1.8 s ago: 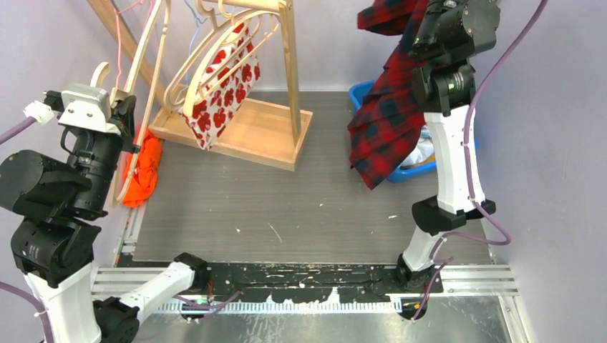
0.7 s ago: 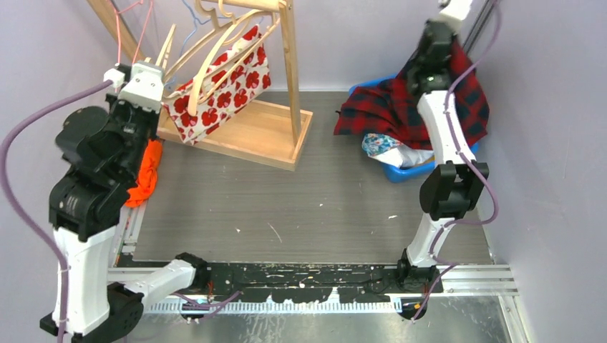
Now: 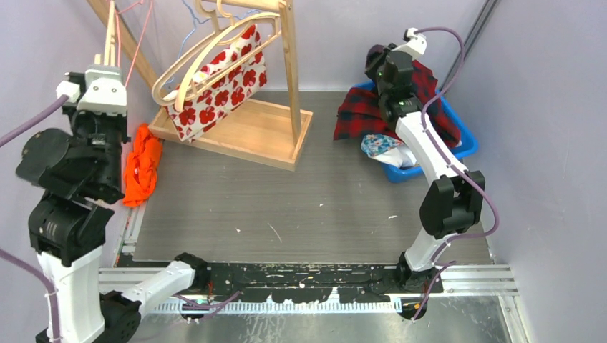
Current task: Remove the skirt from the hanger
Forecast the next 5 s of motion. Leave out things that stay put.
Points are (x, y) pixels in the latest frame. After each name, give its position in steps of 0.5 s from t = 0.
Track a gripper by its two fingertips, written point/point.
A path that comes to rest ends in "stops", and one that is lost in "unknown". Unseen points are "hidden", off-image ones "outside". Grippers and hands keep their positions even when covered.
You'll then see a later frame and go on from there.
light wooden hanger: (109, 83) (121, 82) (145, 81) (146, 63) (139, 47) hidden (175, 49) (177, 51) (183, 63) (199, 142) (194, 167)
robot's left gripper: (109, 91)/(109, 91) (123, 92)/(123, 92) (139, 82)/(139, 83) (159, 60)/(159, 60) (121, 59)/(122, 59) (162, 31)/(163, 31) (171, 10)/(171, 11) (175, 18)/(175, 18) (162, 27)/(185, 32) (130, 22)/(172, 30) (157, 41)/(192, 47)
robot's right gripper: (371, 57)/(371, 57) (391, 66)/(391, 66) (410, 76)/(427, 89) (422, 29)/(448, 45) (416, 21)/(444, 35) (417, 16)/(446, 29) (419, 16)/(448, 29) (425, 13)/(456, 26) (427, 13)/(459, 26) (422, 15)/(453, 28) (417, 14)/(446, 27)

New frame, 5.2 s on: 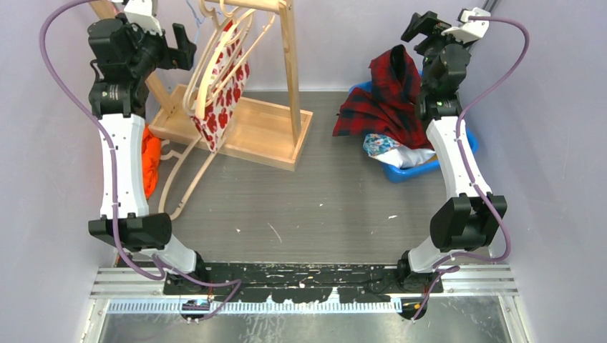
white skirt with red flowers: (220, 89) (220, 89) (216, 88) (222, 88) (225, 72) (224, 70) (209, 109) (215, 128) (222, 143) (231, 156) (240, 150)
blue wire hanger: (211, 52) (211, 52) (208, 52) (211, 52) (210, 45) (206, 43) (194, 75) (199, 93) (206, 108) (215, 121) (224, 113)
robot's left gripper: (160, 39)/(194, 45) (173, 32)/(203, 37) (180, 16)/(208, 19) (189, 18)/(207, 20) (203, 17)/(203, 17) (198, 11)/(198, 11) (189, 42)/(189, 42) (174, 103)/(174, 103) (198, 156)/(198, 156) (221, 106)/(221, 106) (232, 98)/(232, 98)
robot's right gripper: (417, 15)/(447, 27) (417, 15)/(448, 27) (418, 15)/(448, 27) (418, 15)/(449, 27) (418, 16)/(450, 27) (417, 18)/(448, 30) (414, 22)/(444, 34) (367, 31)/(398, 35) (306, 61)/(334, 55) (287, 117)/(306, 102) (278, 118)/(296, 101)

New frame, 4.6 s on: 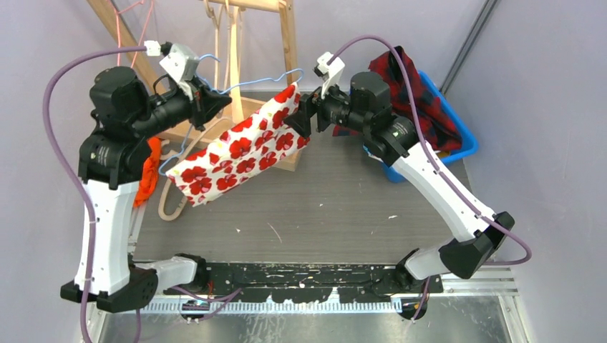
white skirt with red flowers: (240, 149) (240, 151) (235, 150) (254, 146) (270, 142) (287, 125) (298, 108) (303, 111) (300, 129) (262, 154) (235, 163)
blue wire hanger: (224, 112) (225, 113) (223, 114) (234, 109) (244, 106) (249, 107) (250, 109) (252, 108) (248, 112) (229, 125) (214, 130)
robot's left gripper: (230, 97)/(230, 97) (232, 98)/(232, 98) (231, 98)/(231, 98) (234, 101)/(234, 101) (238, 96)/(238, 96) (235, 102)/(235, 102) (239, 100)/(239, 100) (237, 94)/(237, 94) (236, 101)/(236, 101) (230, 114)/(230, 114) (224, 112)/(225, 112)
robot's right gripper: (285, 119)/(303, 103) (279, 118)/(297, 101) (282, 111)/(289, 104) (285, 102)/(285, 102) (298, 88)/(298, 88) (328, 72)/(328, 71) (343, 59)/(344, 59) (342, 54)/(342, 54) (321, 76)/(325, 74) (290, 95)/(299, 89) (281, 132)/(289, 127)

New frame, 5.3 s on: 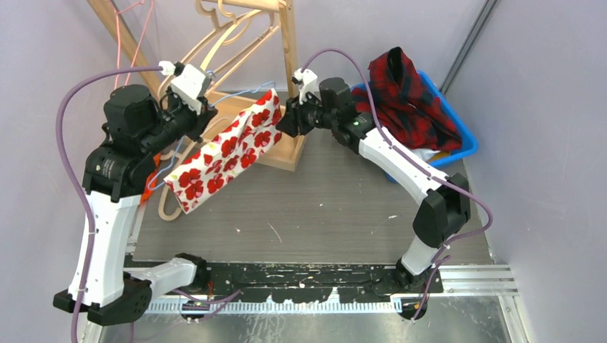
white skirt with red flowers: (226, 153) (226, 158) (222, 159) (215, 159) (216, 161) (228, 158) (288, 126) (387, 98) (417, 91) (391, 102) (397, 110)
blue wire hanger: (209, 126) (207, 129) (202, 130) (200, 132) (201, 132) (209, 131) (218, 144) (217, 145) (204, 139) (181, 126) (170, 113)
robot's left gripper: (217, 109)/(217, 109) (216, 112)/(216, 112) (211, 112)/(211, 112) (210, 113)/(210, 113) (209, 113)/(210, 113) (217, 112)/(217, 113) (233, 116)/(233, 116) (231, 129)/(231, 129) (211, 124)/(211, 124) (173, 115)/(173, 115) (161, 104)/(161, 104)
robot's right gripper: (276, 128)/(283, 123) (274, 135)/(284, 126) (275, 139)/(285, 130) (268, 142)/(278, 133) (260, 139)/(261, 139) (280, 120)/(280, 120) (319, 65)/(320, 64) outside outside (416, 80)/(417, 80) (477, 94)/(478, 94)

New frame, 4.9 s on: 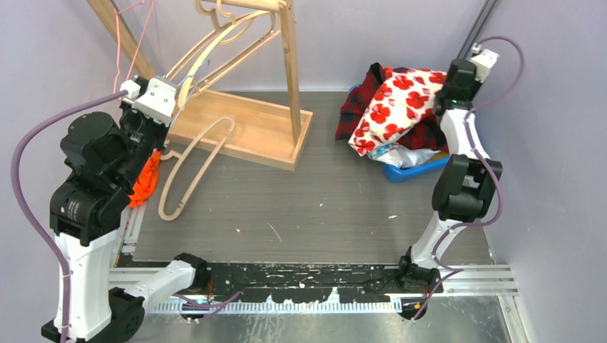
blue wire hanger: (171, 114) (165, 106) (160, 99) (154, 94) (167, 68) (174, 47) (181, 45) (190, 48) stops
robot's left gripper: (163, 106)/(163, 106) (154, 88)/(154, 88) (145, 94)/(145, 94) (137, 105)/(138, 105) (163, 64)/(164, 64) (163, 20)/(163, 20) (183, 3)/(183, 3) (193, 21)/(194, 21) (175, 29)/(199, 36) (143, 41)/(177, 51) (160, 140)/(185, 143)
robot's right gripper: (469, 91)/(470, 91) (428, 100)/(428, 100) (420, 95)/(440, 104) (410, 57)/(433, 65) (389, 21)/(415, 26) (389, 12)/(414, 17) (392, 7)/(417, 12) (395, 8)/(420, 14) (393, 9)/(417, 15) (387, 11)/(410, 17) (383, 13)/(405, 19)

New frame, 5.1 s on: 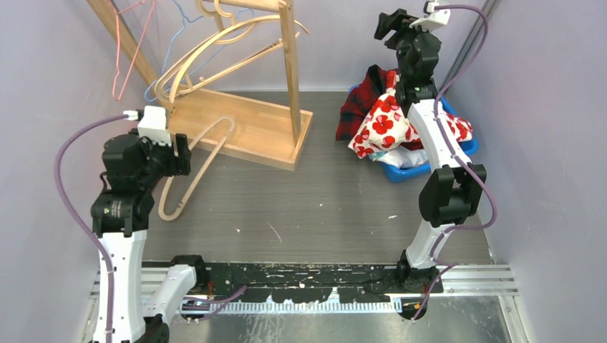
light wooden hanger: (194, 167) (194, 167) (194, 167) (194, 167) (194, 167) (195, 167) (199, 167) (188, 150) (190, 160) (189, 182) (171, 166)
robot's left gripper: (165, 148)/(189, 150) (183, 173)/(201, 170) (166, 160)/(179, 154) (169, 166)/(183, 162) (170, 166)/(183, 162) (174, 171)/(187, 167) (188, 168)/(191, 167) (178, 155)/(179, 155) (177, 158)/(180, 159) (178, 185)/(181, 185) (155, 177)/(158, 177)
robot's right gripper: (383, 14)/(404, 20) (404, 16)/(423, 24) (427, 25)/(444, 35) (427, 30)/(443, 40) (426, 34)/(444, 43) (426, 35)/(444, 44) (425, 35)/(442, 44) (424, 31)/(440, 40) (420, 15)/(434, 25) (417, 18)/(430, 27) (420, 12)/(433, 21)

